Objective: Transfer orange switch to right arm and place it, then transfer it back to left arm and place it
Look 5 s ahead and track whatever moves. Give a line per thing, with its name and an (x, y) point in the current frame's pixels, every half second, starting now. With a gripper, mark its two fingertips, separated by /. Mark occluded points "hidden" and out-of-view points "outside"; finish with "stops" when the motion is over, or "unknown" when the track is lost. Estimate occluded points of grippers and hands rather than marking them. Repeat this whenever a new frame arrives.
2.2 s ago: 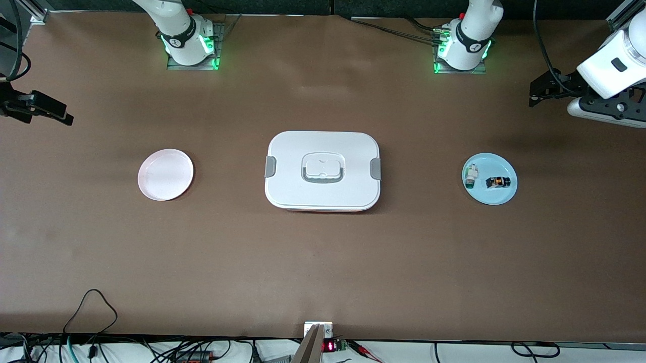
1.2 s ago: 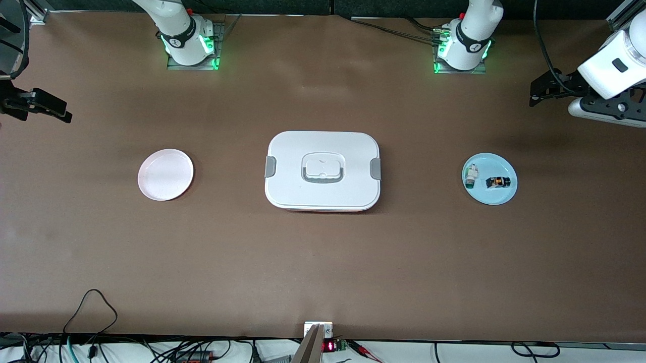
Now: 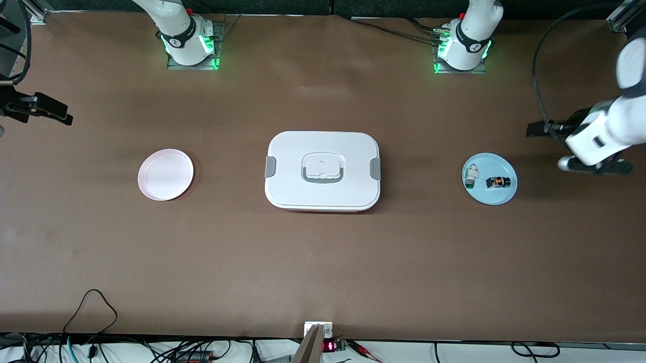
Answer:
orange and black switch: (498, 183) (498, 183) (498, 183) (498, 183) (498, 183) (498, 183) (498, 183) (491, 174) (486, 148) (451, 95) (401, 56)
robot's left gripper: (527, 134)/(562, 137) (497, 159)/(526, 160) (488, 174)/(515, 174) (490, 179)/(516, 179) (488, 181)/(513, 181) (486, 182)/(511, 182) (487, 182)/(507, 181) (483, 173)/(501, 174) (479, 150)/(500, 154) (445, 95)/(469, 97) (396, 45)/(417, 39)

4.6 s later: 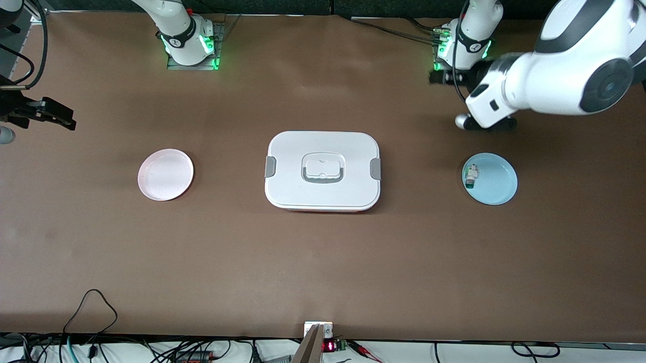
orange and black switch: (439, 78) (386, 47) (313, 67) (302, 79) (299, 85) (307, 88) (315, 87) stops
robot's left gripper: (432, 76)/(456, 77) (379, 45)/(398, 35) (305, 74)/(320, 50) (293, 90)/(305, 62) (295, 92)/(307, 64) (303, 96)/(315, 67) stops
robot's right gripper: (29, 124)/(72, 126) (31, 127)/(73, 130) (59, 129)/(98, 129) (126, 134)/(154, 128) (188, 146)/(202, 132) (238, 147)/(239, 131) (279, 133)/(277, 115) (314, 117)/(314, 97) (317, 104)/(319, 82) (314, 97)/(315, 75) (314, 94)/(315, 71)

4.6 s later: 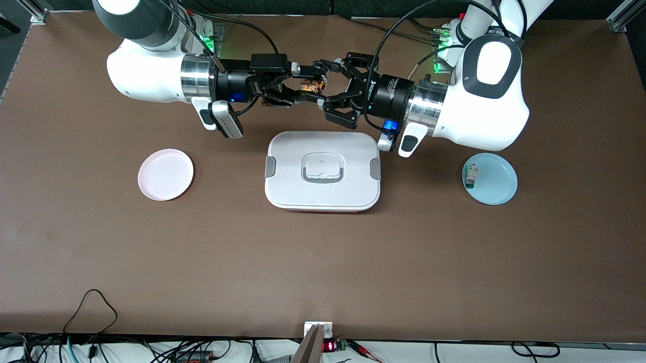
orange and black switch: (312, 86) (312, 86) (312, 86) (312, 86) (312, 86) (311, 86) (307, 87) (298, 92) (286, 100) (267, 117) (243, 138)
robot's left gripper: (307, 93)/(319, 65) (307, 93)/(319, 65) (307, 93)/(319, 65) (307, 93)/(319, 65) (306, 93)/(318, 65) (306, 93)/(318, 64) (309, 104)/(325, 64) (310, 104)/(325, 63) (322, 83)/(345, 55) (360, 55)/(394, 59) (393, 67)/(426, 84)
robot's right gripper: (314, 96)/(315, 73) (314, 94)/(315, 71) (318, 93)/(319, 72) (323, 88)/(325, 72) (324, 83)/(325, 73) (324, 83)/(325, 73) (323, 84)/(324, 74) (316, 89)/(316, 79) (300, 101)/(302, 91) (276, 118)/(281, 108) (248, 144)/(254, 136)

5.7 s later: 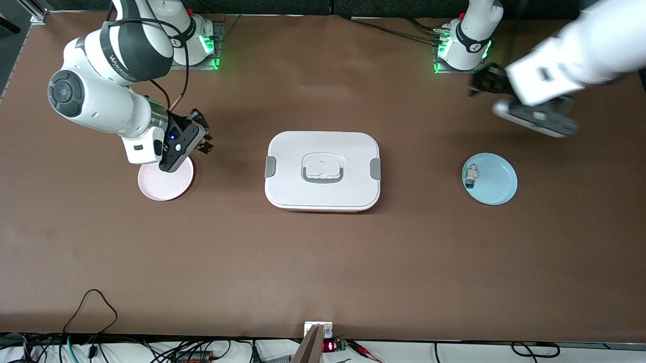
orange and black switch: (204, 145) hidden hidden hidden hidden hidden hidden hidden hidden (169, 167) (169, 167)
robot's left gripper: (473, 94)/(510, 107) (524, 107)/(565, 119) (526, 124)/(568, 134) (536, 125)/(577, 134) (532, 98)/(572, 105) (537, 94)/(577, 99) (534, 90)/(575, 94) (532, 88)/(574, 92) (534, 90)/(576, 93) (535, 96)/(577, 99) (532, 95)/(573, 99)
robot's right gripper: (199, 147)/(207, 138) (168, 158)/(173, 147) (159, 170)/(163, 160) (156, 174)/(157, 164) (155, 178)/(156, 168) (161, 176)/(162, 167) (166, 173)/(167, 165) (166, 174)/(168, 165) (166, 175)/(167, 166) (156, 183)/(163, 162) (141, 190)/(155, 165)

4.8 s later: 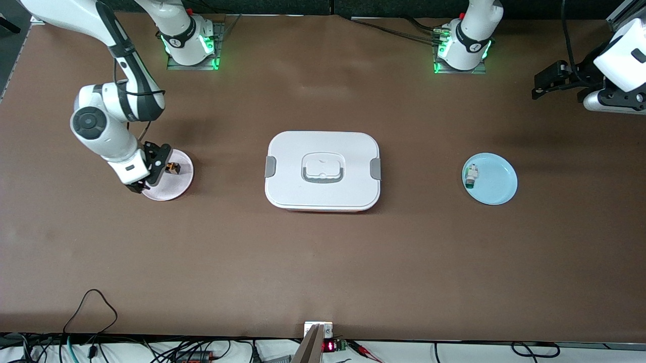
robot's right gripper: (146, 188)/(157, 163) (140, 190)/(157, 164) (136, 171)/(164, 156) (112, 126)/(147, 118) (49, 128)/(95, 127) (26, 135)/(65, 139) (40, 137)/(78, 140) (47, 125)/(84, 128) (43, 117)/(80, 120) (37, 115)/(75, 118) (42, 119)/(79, 121)

